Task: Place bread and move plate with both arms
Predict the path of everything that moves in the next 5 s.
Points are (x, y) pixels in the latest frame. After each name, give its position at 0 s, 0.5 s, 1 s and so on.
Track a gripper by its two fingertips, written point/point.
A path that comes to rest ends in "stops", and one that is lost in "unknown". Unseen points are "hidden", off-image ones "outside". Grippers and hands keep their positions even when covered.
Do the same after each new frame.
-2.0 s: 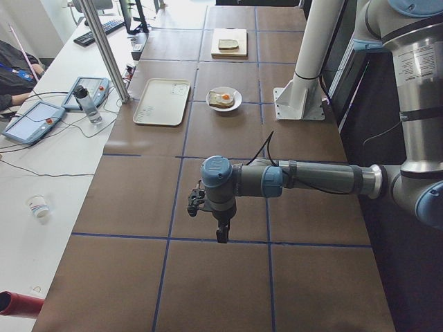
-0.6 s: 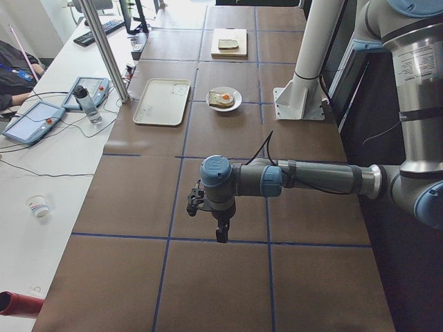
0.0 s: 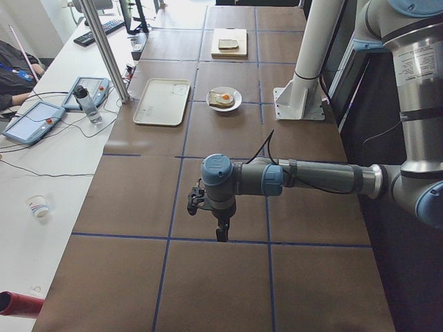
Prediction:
plain bread slice: (228, 44) (228, 44) (228, 44) (228, 44) (228, 44) (228, 45) (226, 46) (226, 47) (225, 48) (223, 54) (221, 65)
robot's right gripper: (237, 7)/(235, 3) (233, 14)/(232, 12) (231, 26)/(232, 24) (231, 37)/(232, 35) (233, 43)/(234, 41) (233, 44)/(234, 42) (232, 45)/(233, 44) (232, 44)/(232, 44) (233, 43)/(233, 43) (224, 44)/(224, 44) (218, 54)/(218, 54)

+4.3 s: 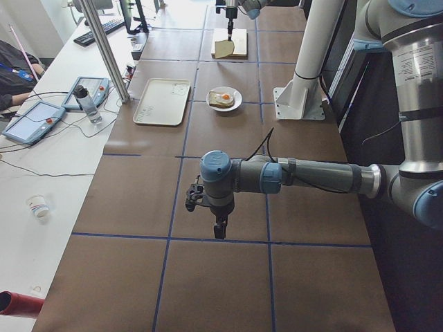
plain bread slice: (224, 49) (222, 61) (219, 73) (218, 84) (219, 88) (221, 93) stops
robot's left gripper: (223, 236)/(228, 213) (223, 235)/(227, 212) (222, 234)/(227, 211) (222, 234)/(227, 211) (222, 234)/(227, 210) (222, 234)/(227, 211) (223, 234)/(227, 211) (223, 234)/(227, 211) (223, 234)/(227, 211) (222, 233)/(227, 210) (212, 220)/(219, 198)
robot's right gripper: (229, 43)/(229, 43) (219, 48)/(219, 48) (220, 65)/(220, 65) (224, 76)/(224, 76) (226, 81)/(226, 81) (226, 85)/(226, 85) (230, 89)/(229, 89) (230, 90)/(230, 90) (229, 90)/(229, 90) (221, 81)/(220, 79) (206, 57)/(206, 53)

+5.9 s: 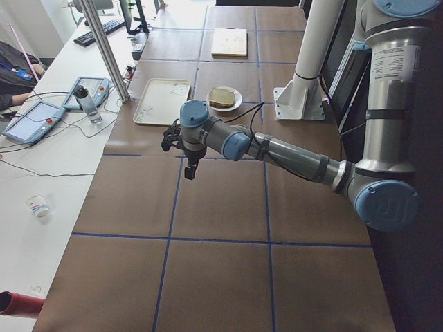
plain bread slice: (222, 96) (222, 96) (222, 96) (222, 96) (222, 96) (222, 96) (221, 95) (221, 95) (220, 89) (203, 86) (184, 84)
white round plate: (224, 99) (224, 99) (224, 99) (224, 99) (224, 99) (224, 99) (224, 99) (224, 98) (222, 93) (205, 89) (188, 87)
toast with fried egg: (221, 99) (221, 99) (221, 99) (221, 99) (221, 99) (221, 99) (221, 99) (221, 98) (220, 92) (203, 89) (185, 87)
robot's left gripper: (191, 182)/(198, 161) (204, 152)/(208, 134) (217, 132)/(217, 115) (225, 117)/(223, 101) (230, 112)/(228, 98) (228, 111)/(227, 104) (228, 111)/(227, 106) (227, 110)/(226, 107) (227, 104)/(226, 103) (218, 97)/(218, 96) (194, 96)/(194, 96)
robot's right gripper: (221, 3)/outside outside stops

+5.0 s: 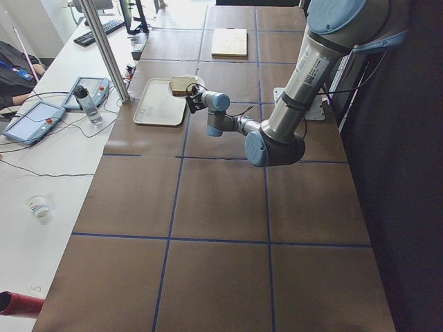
plain bread slice: (183, 84) (176, 87) (169, 90) (163, 93) stops
white round plate: (187, 86) (180, 90) (172, 93) (166, 95) stops
toast with fried egg: (184, 87) (177, 90) (170, 93) (163, 96) stops
robot's left gripper: (192, 97)/(192, 96) (176, 101)/(176, 101) (173, 104)/(172, 101) (169, 109)/(163, 96) (169, 112)/(163, 96) (170, 121)/(172, 106) (160, 160)/(173, 146) (173, 223)/(187, 203) (198, 258)/(208, 233) (200, 254)/(203, 228) (200, 251)/(205, 226)

